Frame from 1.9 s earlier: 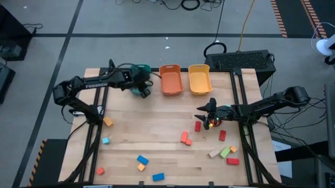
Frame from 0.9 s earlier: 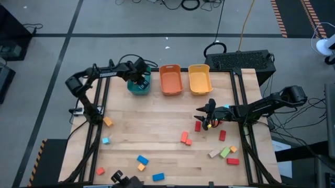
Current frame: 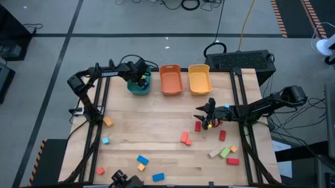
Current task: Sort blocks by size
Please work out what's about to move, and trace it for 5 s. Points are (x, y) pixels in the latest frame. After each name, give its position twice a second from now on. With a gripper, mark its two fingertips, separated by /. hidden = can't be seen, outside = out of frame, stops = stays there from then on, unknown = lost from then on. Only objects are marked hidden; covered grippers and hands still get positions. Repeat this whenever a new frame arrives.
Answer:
dark blue rectangular block: (142, 160) (142, 160) (142, 160) (142, 160) (142, 160) (142, 160) (142, 160) hidden (144, 159) (148, 156) (150, 147)
robot's left gripper: (137, 77)/(142, 82) (139, 75)/(144, 81) (145, 89)/(148, 97) (148, 112)/(149, 121) (147, 131)/(146, 141) (146, 145)/(143, 154) (143, 152)/(139, 161) (145, 156)/(141, 165) (144, 153)/(140, 161) (147, 153)/(145, 158) (149, 149)/(149, 151)

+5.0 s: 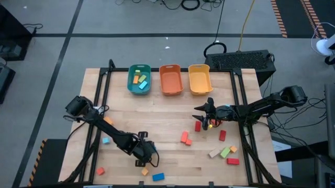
dark blue rectangular block: (150, 147) (151, 146) hidden hidden hidden hidden hidden hidden hidden hidden (140, 80)
robot's left gripper: (149, 149)/(149, 151) (151, 144)/(150, 150) (152, 145)/(152, 153) (153, 142)/(153, 147) (150, 116)/(151, 121) (142, 82)/(145, 85) (140, 77)/(144, 79) (138, 78)/(143, 81) (137, 79)/(142, 82) (135, 80)/(139, 83) (142, 86)/(146, 90)

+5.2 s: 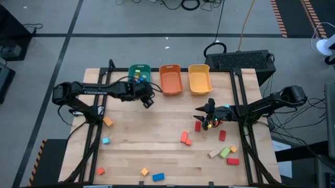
coral red rectangular block: (216, 122) (216, 122) (216, 122) (216, 122) hidden hidden hidden hidden (197, 115) (194, 114) (188, 112)
robot's left gripper: (144, 90)/(148, 94) (148, 97)/(152, 102) (159, 106)/(161, 111) (165, 111)/(167, 116) (166, 114)/(168, 120) (169, 113)/(171, 119) (169, 111)/(171, 117) (172, 110)/(175, 116) (177, 111)/(179, 115) (178, 105)/(182, 110) (179, 107)/(184, 112)
robot's right gripper: (193, 115)/(195, 110) (193, 116)/(195, 110) (195, 122)/(196, 116) (203, 121)/(206, 115) (212, 124)/(216, 118) (213, 125)/(217, 120) (212, 124)/(215, 120) (204, 121)/(206, 118) (197, 118)/(198, 114) (194, 116)/(195, 112) (188, 113)/(189, 109)

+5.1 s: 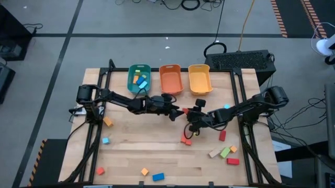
coral red rectangular block: (187, 111) (185, 111) (184, 110) (184, 110) (182, 109) (179, 106) hidden hidden hidden hidden hidden
robot's left gripper: (179, 108)/(184, 112) (179, 107)/(184, 111) (181, 106)/(185, 109) (184, 107)/(185, 108) (184, 109)/(185, 110) (181, 105)/(182, 106) (170, 96)/(171, 98) (154, 89)/(156, 90) (144, 81)/(146, 82) (140, 78)/(141, 79) (138, 76)/(139, 77)
robot's right gripper: (187, 113)/(188, 109) (183, 110)/(184, 107) (183, 110)/(184, 107) (183, 110)/(184, 107) (184, 112)/(186, 106) (193, 110)/(196, 104) (195, 114)/(198, 108) (197, 115)/(200, 109) stops

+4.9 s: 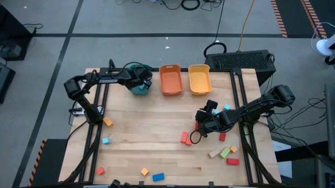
dark red rectangular block: (222, 136) (222, 136) (222, 136) (222, 136) (222, 136) hidden hidden hidden hidden (202, 140) (202, 140)
robot's left gripper: (138, 76)/(140, 77) (136, 75)/(140, 77) (143, 77)/(147, 80) (150, 88)/(154, 92) (152, 99)/(156, 102) (156, 107)/(160, 111) stops
robot's right gripper: (197, 115)/(200, 109) (197, 115)/(200, 109) (203, 114)/(206, 108) (211, 120)/(213, 114) (213, 127)/(215, 120) (217, 131)/(218, 124) (226, 131)/(229, 125) (225, 136)/(227, 131) (206, 132)/(207, 125) (198, 124)/(201, 119) (194, 127)/(199, 123)

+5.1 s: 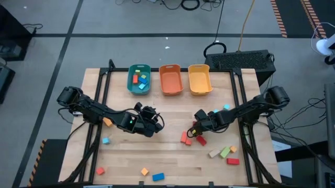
dark red rectangular block: (196, 125) hidden hidden hidden hidden hidden (190, 119) (186, 118) (180, 115) (175, 113) (174, 113)
robot's left gripper: (156, 109)/(160, 113) (156, 109)/(160, 113) (156, 109)/(160, 113) (157, 110)/(160, 114) (156, 111)/(159, 115) (155, 110)/(159, 114) (156, 110)/(159, 114) (163, 110)/(166, 114) (167, 112)/(171, 115) (171, 111)/(174, 115) (173, 111)/(174, 114)
robot's right gripper: (194, 126)/(199, 123) (195, 120)/(198, 115) (198, 119)/(203, 116) (194, 121)/(199, 117) (193, 124)/(203, 119) (194, 124)/(201, 120) (194, 122)/(196, 120) (181, 120)/(182, 116) (176, 116)/(177, 112) stops

